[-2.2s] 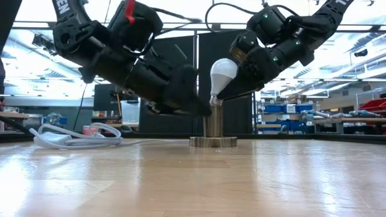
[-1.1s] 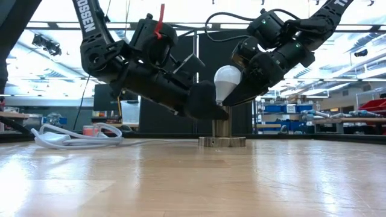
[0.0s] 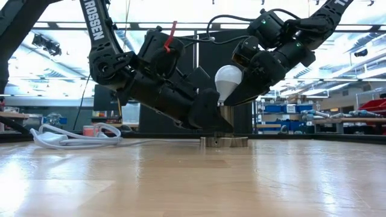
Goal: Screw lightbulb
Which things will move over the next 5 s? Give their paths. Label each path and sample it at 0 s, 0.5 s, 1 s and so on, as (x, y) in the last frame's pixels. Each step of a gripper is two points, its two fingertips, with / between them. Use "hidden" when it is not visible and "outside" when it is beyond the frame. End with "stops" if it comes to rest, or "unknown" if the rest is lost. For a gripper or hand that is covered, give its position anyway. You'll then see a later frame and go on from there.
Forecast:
robot's right gripper: (227, 106)/(225, 109) (227, 106)/(225, 109) (227, 106)/(225, 109) (227, 106)/(225, 110) (227, 106)/(225, 110) (227, 107)/(225, 110) (228, 106)/(226, 110) (225, 99)/(222, 105) (229, 99)/(224, 106) (218, 90)/(214, 96) (222, 97)/(220, 103)

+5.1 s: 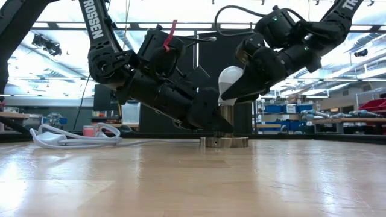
white light bulb: (230, 86) (231, 86) (230, 83) (224, 84) (221, 86) (222, 86) (221, 86) (221, 86) (222, 84) (223, 83) (220, 86)
robot's right gripper: (223, 97)/(220, 103) (220, 96)/(217, 100) (218, 93)/(215, 98) (220, 92)/(216, 98) (216, 104)/(211, 109) (224, 104)/(217, 110) (241, 113)/(232, 119) (231, 96)/(224, 102) (216, 93)/(211, 98) (215, 94)/(211, 98) (212, 103)/(213, 105)

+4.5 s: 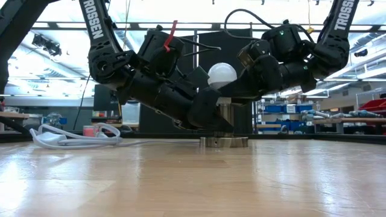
robot's left gripper: (224, 129)/(233, 128) (222, 129)/(232, 128) (221, 129)/(231, 128) (221, 129)/(231, 128) (222, 129)/(232, 128) (227, 130)/(236, 129) (232, 130)/(238, 129) stops
robot's right gripper: (215, 94)/(211, 98) (212, 103)/(213, 105) (213, 98)/(220, 101) (209, 98)/(213, 101) (217, 103)/(211, 107) (234, 97)/(218, 104) (233, 81)/(213, 89) (226, 87)/(208, 94) (224, 82)/(206, 89) (222, 86)/(209, 91) (222, 100)/(211, 103)

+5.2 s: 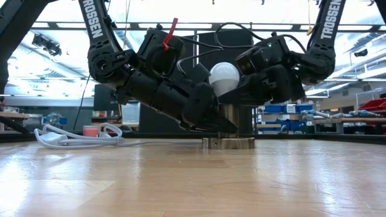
white light bulb: (225, 83) (221, 84) (220, 86) (217, 87) (215, 89) (219, 88) (223, 86) (225, 84) (227, 83) stops
metal lamp base: (229, 128) (224, 128) (220, 128) (220, 128) (221, 128) (224, 128) (227, 128) stops
robot's left gripper: (229, 132)/(237, 131) (224, 131)/(233, 131) (219, 129)/(230, 128) (220, 129)/(231, 129) (219, 130)/(230, 130) (225, 132)/(234, 131) (230, 132)/(237, 132) stops
robot's right gripper: (219, 100)/(209, 103) (209, 109)/(207, 110) (209, 109)/(214, 111) (205, 109)/(209, 113) (220, 109)/(217, 112) (237, 106)/(231, 109) (258, 99)/(248, 107) (242, 95)/(228, 106) (234, 83)/(216, 97) (227, 79)/(211, 91) (224, 87)/(213, 96)

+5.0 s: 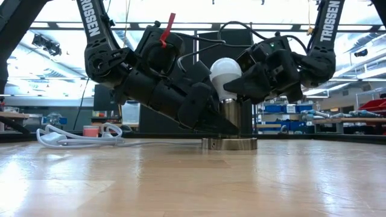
robot's left gripper: (232, 131)/(238, 131) (231, 131)/(238, 131) (224, 130)/(234, 129) (224, 130)/(234, 129) (224, 129)/(234, 128) (225, 129)/(235, 128) (225, 130)/(235, 129) (225, 129)/(235, 128) (230, 128)/(238, 128) (231, 127)/(239, 126) (225, 125)/(236, 122)
robot's right gripper: (224, 87)/(213, 96) (222, 99)/(213, 103) (214, 104)/(212, 108) (213, 104)/(214, 107) (229, 92)/(224, 101) (222, 87)/(218, 93) (223, 91)/(219, 93) (223, 91)/(218, 92) (221, 90)/(213, 95) (224, 95)/(214, 98) (223, 104)/(221, 107)

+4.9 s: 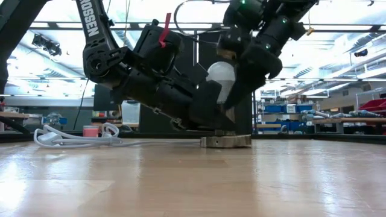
robot's right gripper: (227, 106)/(223, 108) (221, 104)/(221, 108) (226, 93)/(222, 99) (238, 96)/(232, 101) (241, 91)/(233, 98) (233, 88)/(229, 94) (235, 88)/(231, 94) (229, 87)/(226, 92) (230, 88)/(227, 93) (241, 96)/(236, 101) (232, 98)/(228, 103)

